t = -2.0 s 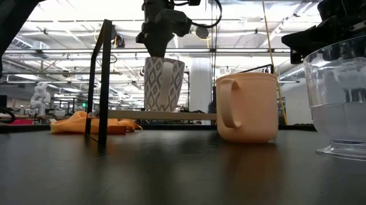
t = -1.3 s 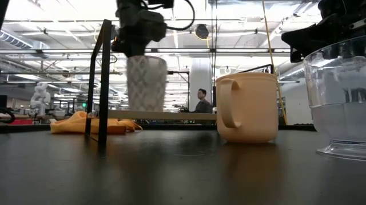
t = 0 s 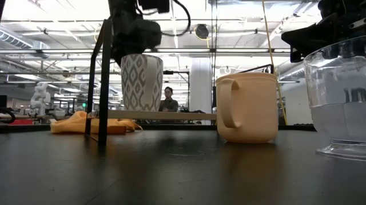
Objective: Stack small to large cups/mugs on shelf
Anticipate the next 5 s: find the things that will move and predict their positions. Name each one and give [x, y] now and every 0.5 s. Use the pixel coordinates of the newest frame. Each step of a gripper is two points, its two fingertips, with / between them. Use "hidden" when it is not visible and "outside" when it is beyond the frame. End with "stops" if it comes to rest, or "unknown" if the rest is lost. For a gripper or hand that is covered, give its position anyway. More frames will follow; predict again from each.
left gripper: [132, 67]/[121, 68] [138, 63]/[123, 63] [146, 52]/[131, 50] [124, 25]/[106, 14] [111, 11]/[75, 10] [102, 36]/[63, 50] [93, 29]/[59, 51] [86, 43]/[51, 58] [86, 40]/[53, 56] [85, 38]/[54, 55] [85, 37]/[55, 54]
right gripper: [281, 36]/[292, 62] [281, 37]/[292, 63] [281, 37]/[292, 63] [281, 38]/[292, 64] [281, 40]/[292, 65] [281, 43]/[293, 67] [281, 43]/[293, 66] [278, 52]/[290, 69] [242, 19]/[260, 42] [191, 13]/[214, 44] [162, 13]/[186, 48]

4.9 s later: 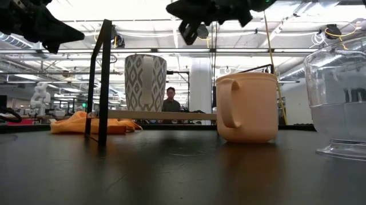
right gripper: [166, 9]/[189, 46] [147, 32]/[173, 58] [147, 51]/[176, 66] [149, 56]/[177, 67] [153, 56]/[164, 55] [155, 56]/[156, 48] [155, 59]/[159, 56] [154, 62]/[162, 65] [156, 65]/[164, 69] [160, 67]/[164, 69] [159, 67]/[163, 69]

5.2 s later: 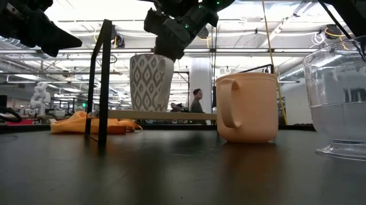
left gripper: [82, 44]/[55, 57] [82, 44]/[55, 57] [82, 44]/[55, 58] [82, 42]/[56, 56] [83, 39]/[57, 55] [83, 35]/[58, 53] [83, 35]/[58, 53] [83, 35]/[58, 53] [83, 35]/[58, 53] [83, 32]/[59, 51] [82, 28]/[60, 49]
right gripper: [158, 68]/[161, 69] [154, 66]/[163, 69] [150, 61]/[167, 68] [161, 46]/[181, 54] [181, 25]/[200, 31] [202, 4]/[220, 9] [220, 9]/[240, 25] [230, 20]/[249, 42] [235, 27]/[251, 49] [238, 20]/[251, 43] [240, 3]/[249, 28]

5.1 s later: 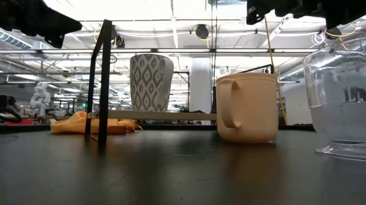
peach plastic mug: [247, 108] [247, 108] [247, 108] [247, 108] [247, 108] [247, 108] [247, 107] [247, 107] [247, 107] [252, 99] [258, 89]
left gripper: [82, 27]/[60, 48] [79, 23]/[61, 48] [80, 14]/[62, 44] [80, 15]/[62, 44] [80, 15]/[62, 43] [79, 18]/[62, 45] stops
right gripper: [240, 0]/[249, 24] [256, 0]/[268, 9] [245, 31]/[252, 17] [248, 50]/[249, 39] [252, 70]/[246, 61] [251, 81]/[246, 74] [251, 87]/[247, 80] [254, 87]/[251, 82] [257, 87]/[254, 83] [256, 79]/[253, 77] [254, 69]/[250, 68]

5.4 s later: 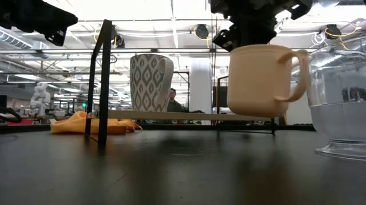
peach plastic mug: [263, 81] [242, 74] [242, 59] [230, 68] [214, 78] [201, 83] [199, 84] [198, 88] stops
left gripper: [78, 20]/[62, 46] [78, 20]/[62, 46] [78, 21]/[62, 47] [78, 21]/[62, 46] [77, 24]/[62, 46] [77, 27]/[62, 47] stops
right gripper: [253, 61]/[247, 61] [239, 56]/[234, 56] [238, 43]/[233, 44] [227, 53]/[223, 54] [212, 65]/[208, 65] [201, 70]/[198, 71] [200, 72]/[196, 72] [199, 76]/[195, 76] stops

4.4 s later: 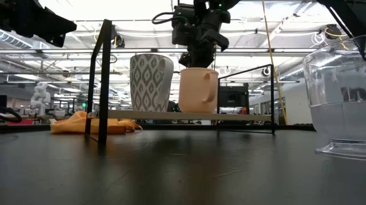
left gripper: [77, 27]/[62, 47] [77, 28]/[62, 48] [76, 31]/[61, 49] [75, 32]/[61, 50] [75, 32]/[61, 50] [76, 29]/[62, 49] [77, 25]/[62, 47] [78, 21]/[62, 46] [78, 16]/[63, 44] stops
right gripper: [198, 78]/[194, 79] [198, 78]/[195, 78] [198, 77]/[194, 78] [198, 77]/[191, 77] [200, 77]/[186, 76] [212, 55]/[198, 54] [224, 33]/[209, 32] [237, 16]/[222, 17] [255, 16]/[243, 27] [271, 20]/[261, 38] [281, 33]/[272, 51]

